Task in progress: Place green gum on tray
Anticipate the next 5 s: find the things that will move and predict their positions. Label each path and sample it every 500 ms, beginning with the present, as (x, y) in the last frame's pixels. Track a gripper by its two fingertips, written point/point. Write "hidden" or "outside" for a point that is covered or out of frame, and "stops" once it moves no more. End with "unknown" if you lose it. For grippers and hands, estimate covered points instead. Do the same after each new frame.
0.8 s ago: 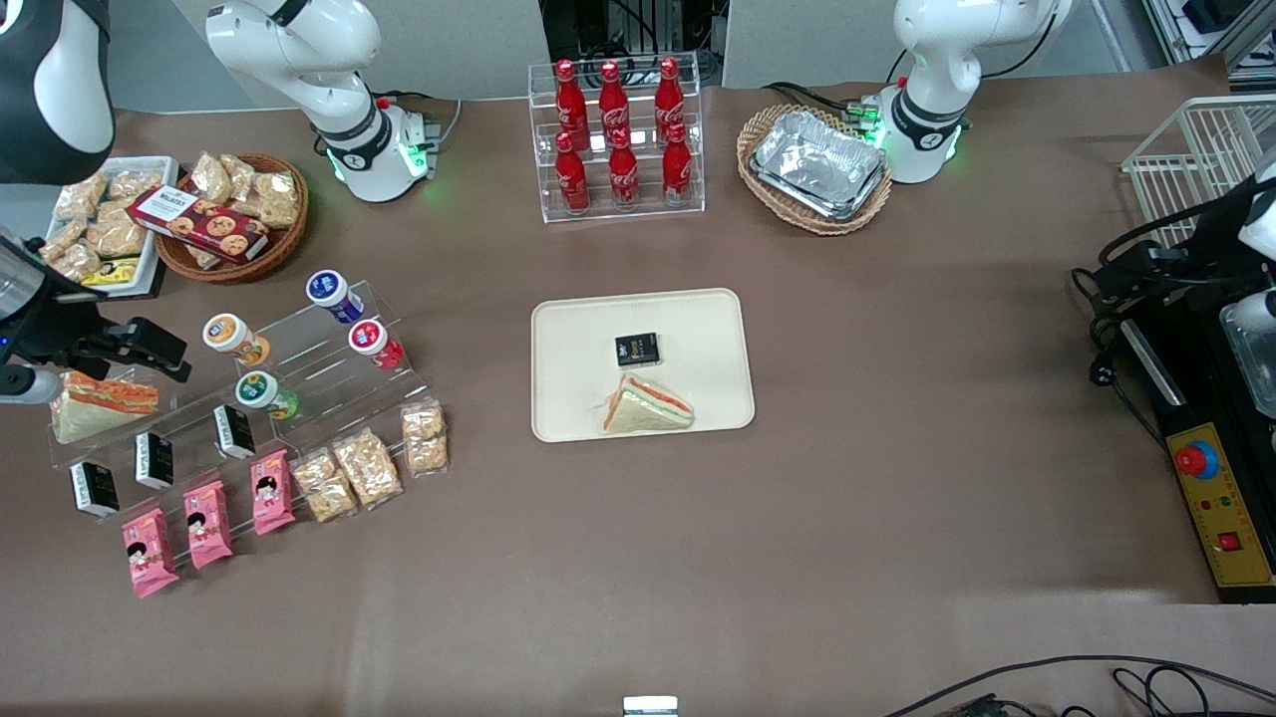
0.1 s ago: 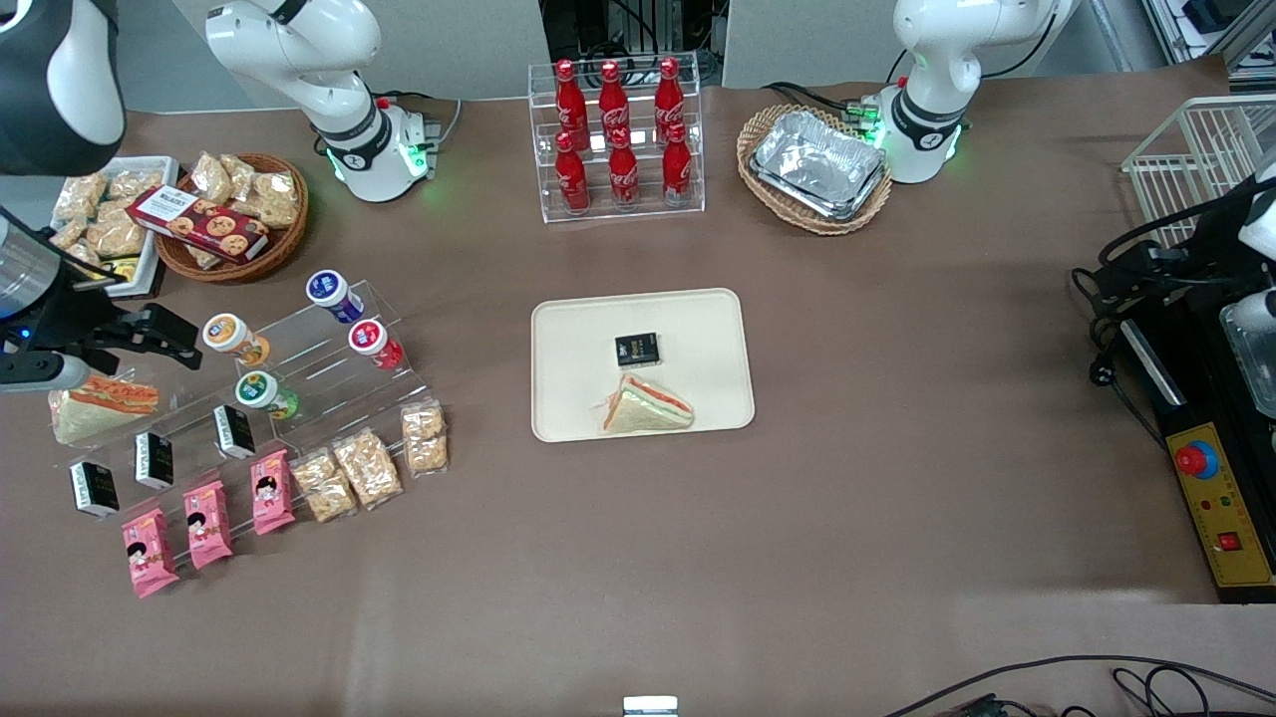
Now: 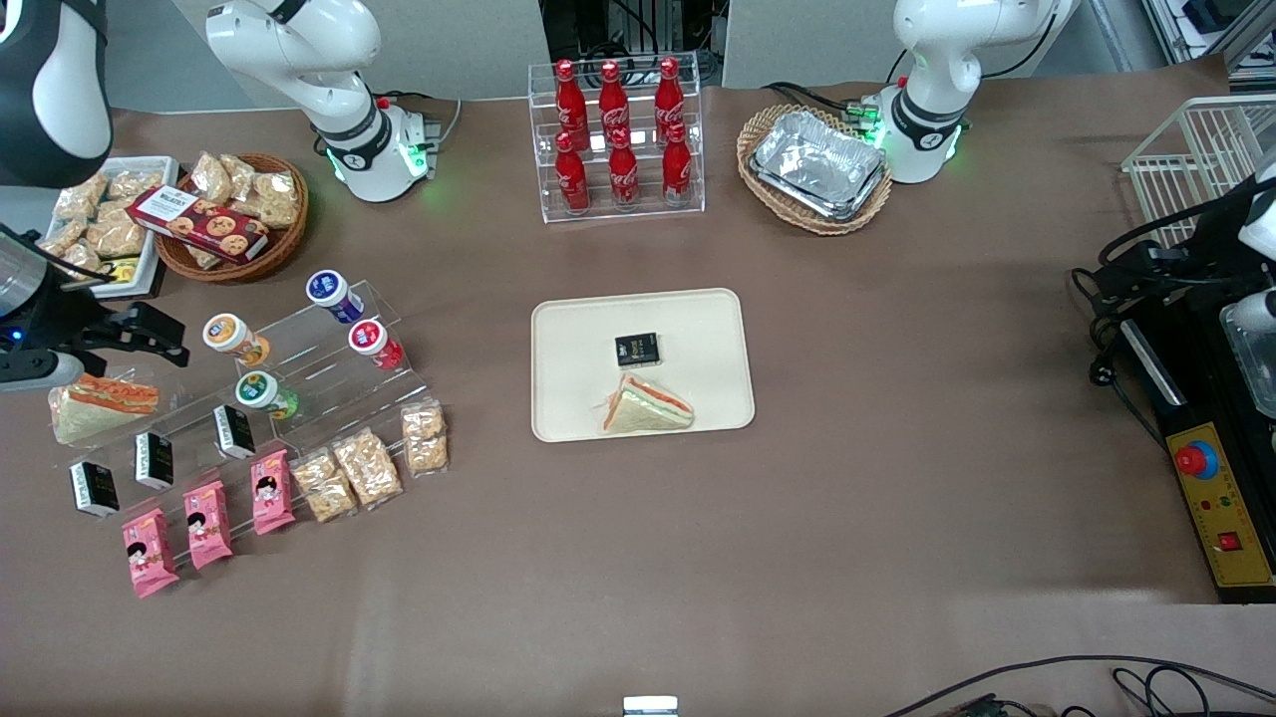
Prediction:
green gum bottle: (265, 394) (265, 394) (265, 394) (265, 394) (265, 394) (265, 394) (245, 395) (276, 382) (375, 354) (475, 325) (541, 329)
gripper: (111, 369)/(186, 360) (98, 371)/(168, 356) (170, 375)/(232, 360) (217, 382)/(274, 366) (229, 393)/(284, 378) (245, 396)/(279, 386) (234, 401)/(269, 392) (154, 364)/(198, 352) (265, 309)/(310, 302) (451, 297)/(492, 294) (524, 321)/(559, 318)

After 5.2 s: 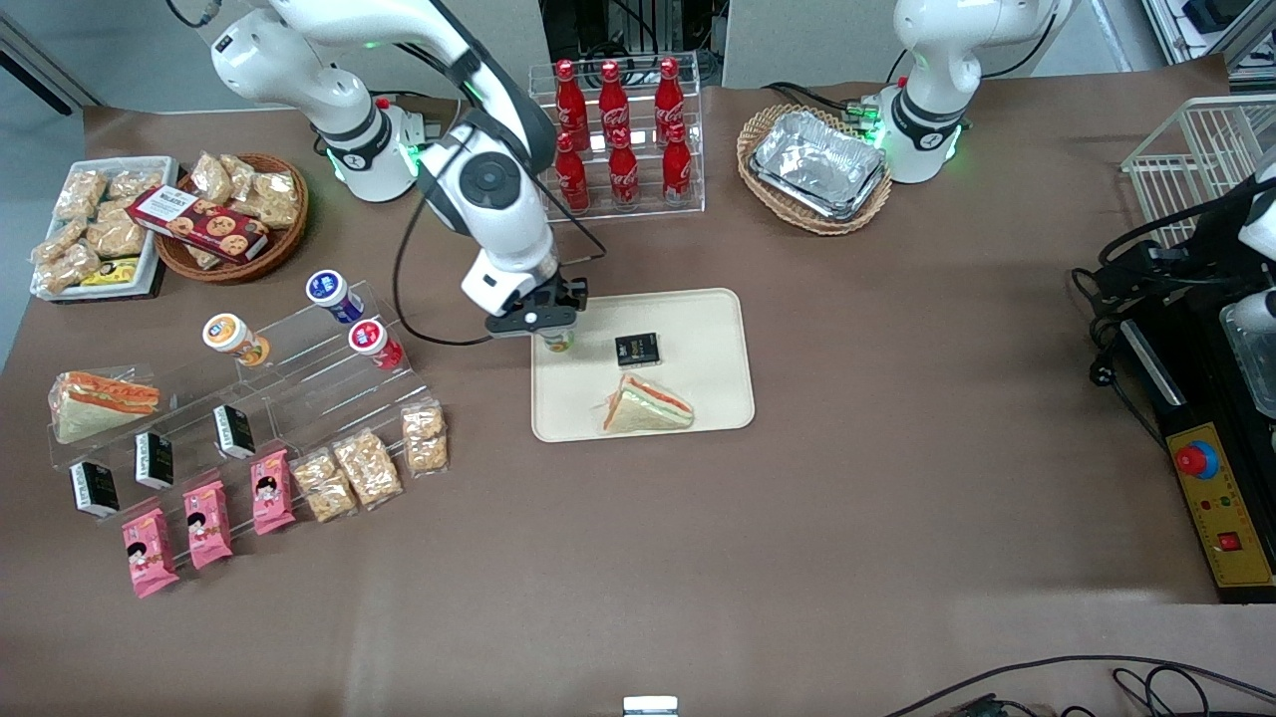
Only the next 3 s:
gripper: (539, 323)/(572, 319) (547, 332)/(579, 328) (547, 334)/(578, 331) (533, 337)/(584, 334) (443, 340)/(505, 338) (222, 365)/(293, 362) unknown

